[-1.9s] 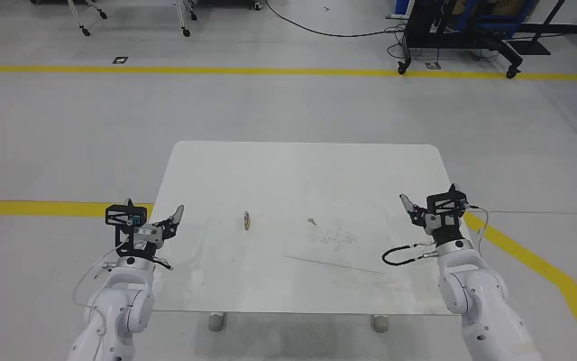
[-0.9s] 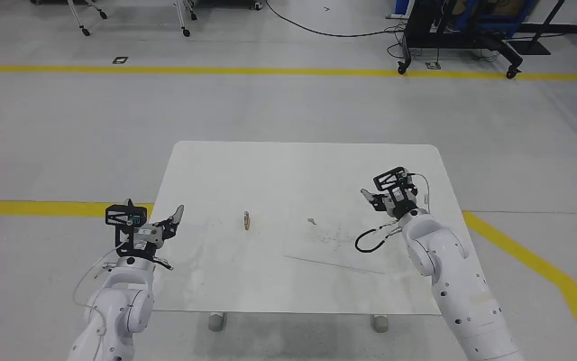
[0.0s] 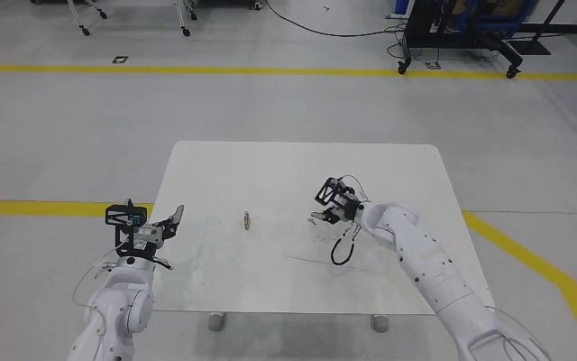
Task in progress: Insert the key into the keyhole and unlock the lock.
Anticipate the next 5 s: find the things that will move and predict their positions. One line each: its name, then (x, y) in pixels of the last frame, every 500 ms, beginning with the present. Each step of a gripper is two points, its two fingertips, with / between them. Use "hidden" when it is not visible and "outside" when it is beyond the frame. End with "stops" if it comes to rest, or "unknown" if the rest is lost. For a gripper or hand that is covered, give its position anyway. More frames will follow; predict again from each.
small metal key: (312, 221) (312, 221) (312, 221) hidden hidden (304, 218) (307, 215) (302, 212) stops
transparent plastic sheet: (339, 229) (339, 229) (339, 229) (336, 228) (335, 228) (332, 227) (333, 229) (328, 227) (328, 227) (328, 227) (335, 242)
robot's left gripper: (129, 201)/(187, 208) (129, 201)/(187, 208) (129, 201)/(187, 208) (129, 201)/(187, 208) (129, 201)/(187, 208) (129, 201)/(187, 208) (129, 202)/(187, 208) (129, 201)/(187, 208) (172, 179)/(225, 203) (237, 178)/(276, 214) (252, 171)/(289, 205)
robot's right gripper: (311, 218)/(336, 181) (310, 234)/(319, 197) (308, 228)/(309, 218) (305, 221)/(306, 220) (304, 220)/(304, 219) (301, 217)/(301, 217) (304, 214)/(304, 213) (300, 211)/(300, 211) stops

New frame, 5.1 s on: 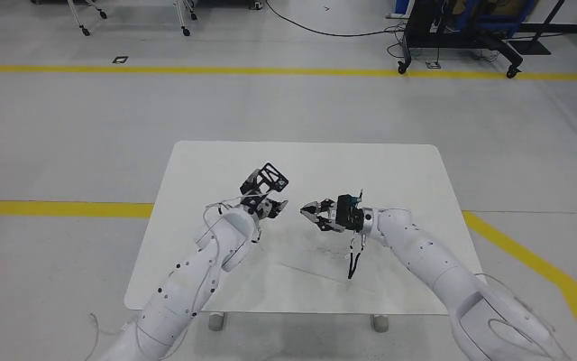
small metal key: (302, 212) (301, 211) (301, 199) (296, 194) (289, 196) (283, 198) (278, 199) (270, 200) stops
robot's left gripper: (253, 172)/(289, 205) (219, 155)/(265, 181) (191, 167)/(240, 188) (167, 164)/(219, 185) (245, 195)/(257, 209) (259, 197)/(259, 204) (265, 200)/(266, 203) (266, 201)/(268, 203) (269, 203)/(269, 203) (262, 196)/(262, 196) (260, 197)/(263, 199)
robot's right gripper: (300, 211)/(300, 211) (300, 211)/(300, 211) (302, 187)/(302, 186) (297, 192)/(297, 192) (284, 182)/(284, 182) (281, 181)/(281, 181) (278, 192)/(278, 192) (271, 194)/(271, 194) stops

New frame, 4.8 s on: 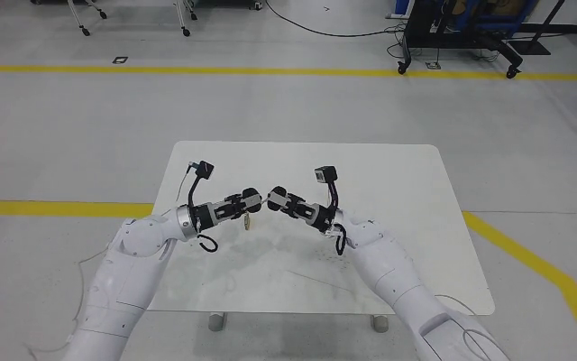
small metal key: (266, 199) (266, 199) (265, 199) (263, 193) (263, 203) (277, 222) (281, 228) (282, 231) stops
robot's left gripper: (262, 197)/(262, 197) (262, 198)/(264, 200) (264, 199)/(265, 199) (259, 195)/(259, 195) (255, 198)/(256, 198) (275, 228)/(275, 228) (278, 230)/(278, 230) stops
robot's right gripper: (268, 194)/(268, 194) (268, 194)/(268, 194) (267, 195)/(267, 195) (276, 199)/(268, 194) (282, 205)/(283, 197) (294, 228)/(293, 225) (285, 231)/(285, 228) (284, 233)/(283, 231) stops

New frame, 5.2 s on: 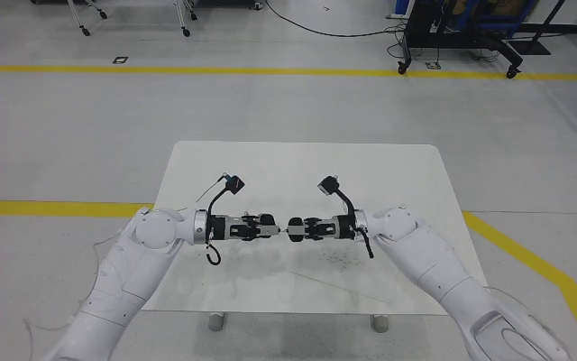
small metal key: (285, 231) (310, 206) (331, 186) (331, 186) (331, 186) (331, 186) (331, 186) (327, 185) (310, 179) (292, 173) (278, 168)
brass padlock: (247, 220) (247, 220) (247, 220) (247, 220) hidden hidden hidden (272, 199) stops
robot's left gripper: (275, 226)/(279, 230) (267, 223)/(275, 234) (215, 201)/(254, 212) (226, 213)/(267, 227) (237, 213)/(260, 220) (247, 217)/(248, 218) (258, 210)/(258, 210) (267, 196)/(268, 196) (270, 199)/(270, 199) (275, 197)/(275, 197) (274, 192)/(274, 192)
robot's right gripper: (286, 230)/(286, 230) (334, 187)/(333, 187) (335, 187)/(335, 187) (335, 187)/(335, 187) (335, 187)/(335, 187) (335, 187)/(335, 187) (335, 187)/(335, 187) (335, 187)/(335, 187) (328, 177)/(328, 177) (298, 158)/(298, 159) (277, 171)/(277, 171)

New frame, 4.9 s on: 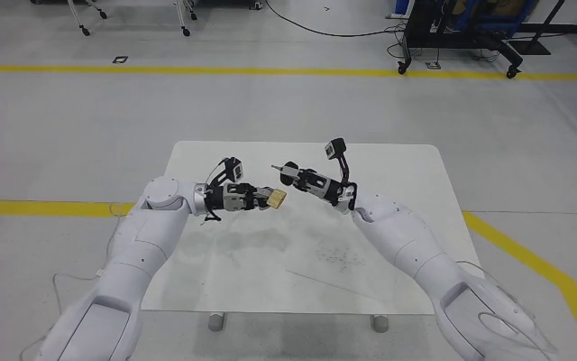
small metal key: (278, 168) (278, 168) (277, 176) (280, 183) (284, 185) (289, 188) (291, 186) (291, 183) (291, 181) (289, 179) (286, 175)
brass padlock: (273, 197) (262, 193) (265, 191) (272, 187) (275, 182) (277, 176) (279, 174) (280, 173) (282, 174) (283, 174) (279, 169)
robot's left gripper: (275, 194)/(275, 194) (268, 188)/(268, 187) (272, 188)/(272, 188) (285, 172)/(285, 172) (285, 170)/(285, 170) (282, 167)/(282, 167) (283, 168)/(283, 168) (284, 168)/(284, 168) (285, 170)/(285, 169) (288, 172)/(288, 171) (281, 163)/(281, 163)
robot's right gripper: (281, 168)/(281, 168) (277, 175)/(277, 175) (277, 176)/(277, 176) (295, 187)/(295, 187) (295, 193)/(295, 194) (299, 188)/(299, 188) (290, 186)/(290, 186) (292, 181)/(292, 181) (291, 180)/(291, 181) (289, 177)/(289, 180) (292, 170)/(294, 202)

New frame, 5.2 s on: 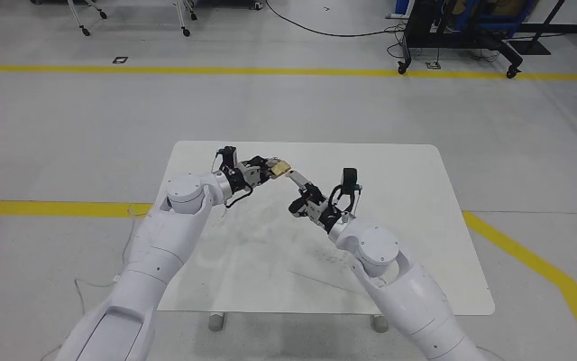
small metal key: (286, 174) (290, 179) (290, 180) (290, 180) (291, 180) (292, 179) (294, 175) (293, 179) (302, 195) (313, 234) (312, 243)
brass padlock: (279, 167) (283, 171) (284, 173) (284, 173) (284, 173) (284, 171) (285, 167) (284, 169) (295, 184) (311, 223) (310, 232)
robot's left gripper: (281, 161)/(281, 161) (288, 166)/(288, 166) (287, 166)/(287, 166) (288, 167)/(288, 167) (289, 168)/(289, 167) (289, 168)/(289, 167) (283, 158)/(283, 158) (281, 159)/(281, 159) (294, 173)/(295, 173) (314, 216)/(314, 216) (300, 225)/(320, 225)
robot's right gripper: (293, 170)/(294, 203) (311, 169)/(288, 206) (299, 175)/(290, 190) (296, 176)/(291, 183) (292, 177)/(291, 178) (293, 175)/(293, 175) (298, 174)/(298, 174) (312, 162)/(292, 187) (399, 144)/(365, 176) stops

